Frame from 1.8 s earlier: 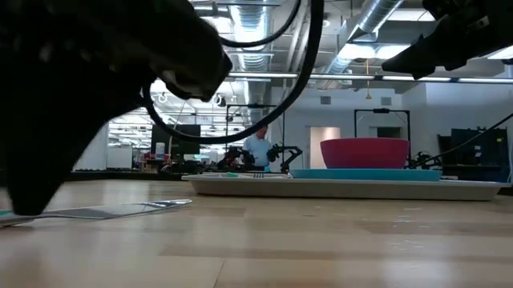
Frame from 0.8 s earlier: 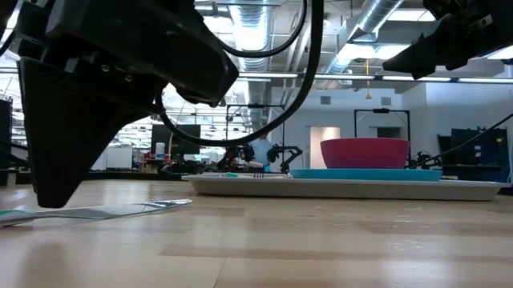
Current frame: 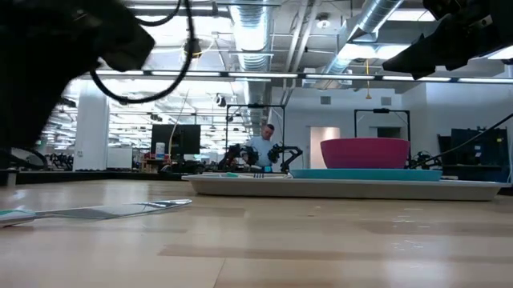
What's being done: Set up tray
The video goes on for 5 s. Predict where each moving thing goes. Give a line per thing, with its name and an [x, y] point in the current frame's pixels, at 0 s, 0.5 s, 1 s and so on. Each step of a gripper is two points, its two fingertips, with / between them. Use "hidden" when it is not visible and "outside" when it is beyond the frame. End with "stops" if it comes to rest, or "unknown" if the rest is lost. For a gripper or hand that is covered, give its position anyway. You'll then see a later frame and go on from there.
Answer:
table knife with teal handle: [68, 214] [65, 214] [60, 214] [57, 214] [69, 212] [132, 198] [196, 184] [234, 175] stops
robot's left gripper: [12, 149]/[20, 151] [23, 219]/[34, 214] [36, 189]/[46, 184] [4, 251]/[10, 252] [33, 255]/[35, 255] [261, 131]/[261, 131] [265, 140]/[265, 140] [278, 151]/[278, 151] [269, 172]/[280, 171] [266, 164]/[276, 164] [253, 183]/[261, 185]

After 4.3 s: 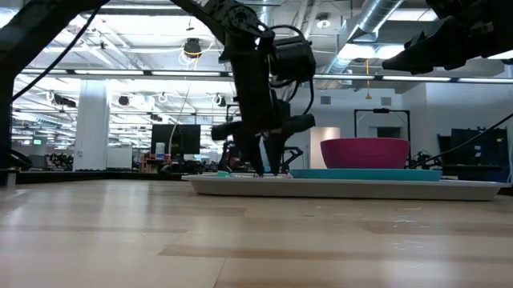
table knife with teal handle: [234, 175] [234, 175] [233, 175] [228, 175] [226, 175] [226, 175] [226, 175] [226, 175] [224, 174] [222, 172] [220, 170]
metal fork: [251, 176] [251, 176] [252, 176] [262, 176] [267, 176] stops
robot's left gripper: [265, 175]/[277, 175] [256, 171]/[265, 172] [251, 186]/[259, 188] [256, 185]/[258, 186] [260, 181]/[262, 181] [254, 178]/[256, 178] [247, 178]/[257, 179] [229, 150]/[234, 152] [222, 171]/[231, 175] [221, 183]/[230, 186] [220, 174]/[222, 176]

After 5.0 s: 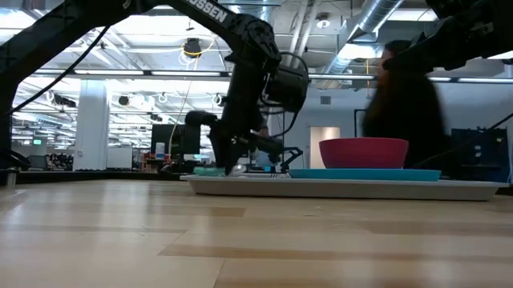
table knife with teal handle: [220, 170] [223, 172] [227, 174] stops
robot's left gripper: [220, 174]/[222, 176] [237, 165]/[241, 166] [239, 166]/[245, 167] [240, 165]/[248, 167] [222, 101]/[228, 102] [189, 16]/[193, 16] [144, 32]/[149, 28] [165, 44]/[165, 38] [167, 32]/[166, 26] [133, 20]/[130, 14] [131, 31]/[126, 26]
robot's right gripper: [388, 64]/[382, 67] [388, 64]/[382, 67] [388, 64]/[382, 67] [388, 64]/[382, 67] [400, 52]/[395, 54] [458, 7]/[448, 16] outside outside/[454, 12] [446, 15]/[435, 26] stops

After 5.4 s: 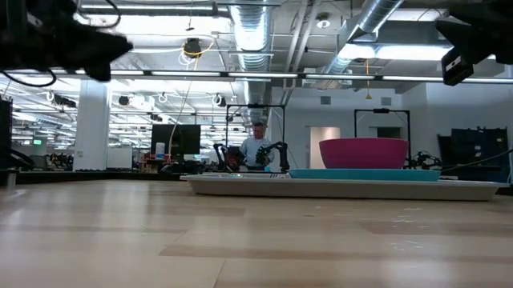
robot's left gripper: [131, 41]/[126, 37] [130, 71]/[124, 66] stops

